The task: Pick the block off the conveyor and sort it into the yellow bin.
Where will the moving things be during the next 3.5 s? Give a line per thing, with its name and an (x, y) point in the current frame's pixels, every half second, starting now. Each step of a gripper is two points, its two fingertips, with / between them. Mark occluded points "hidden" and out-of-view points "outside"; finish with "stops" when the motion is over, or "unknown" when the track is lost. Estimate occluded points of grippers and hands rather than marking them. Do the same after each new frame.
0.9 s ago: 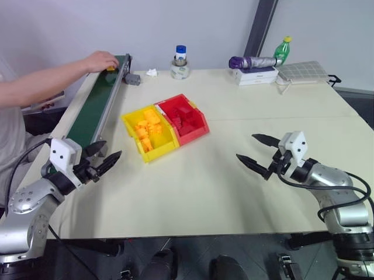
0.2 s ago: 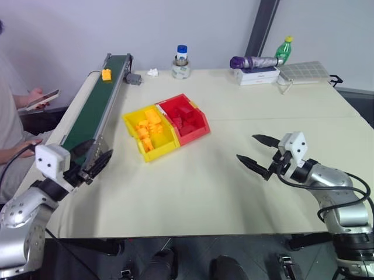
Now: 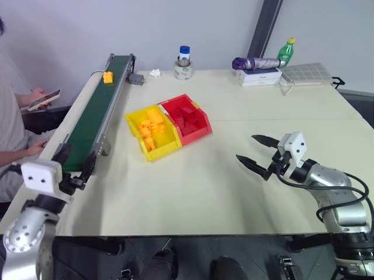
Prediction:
yellow toy block: (108, 77) (105, 85) (100, 93) (95, 103) (90, 113) (83, 125) (104, 114) (137, 107)
left gripper: (71, 145)/(95, 150) (51, 159)/(77, 157) (45, 148)/(70, 145) (48, 144)/(73, 142) (54, 131)/(76, 129) (66, 124)/(85, 122) (93, 110)/(110, 109) (129, 103)/(144, 103)
right gripper: (251, 136)/(236, 155) (245, 136)/(231, 155) (245, 136)/(231, 155) (243, 138)/(230, 159) (240, 140)/(228, 161) stops

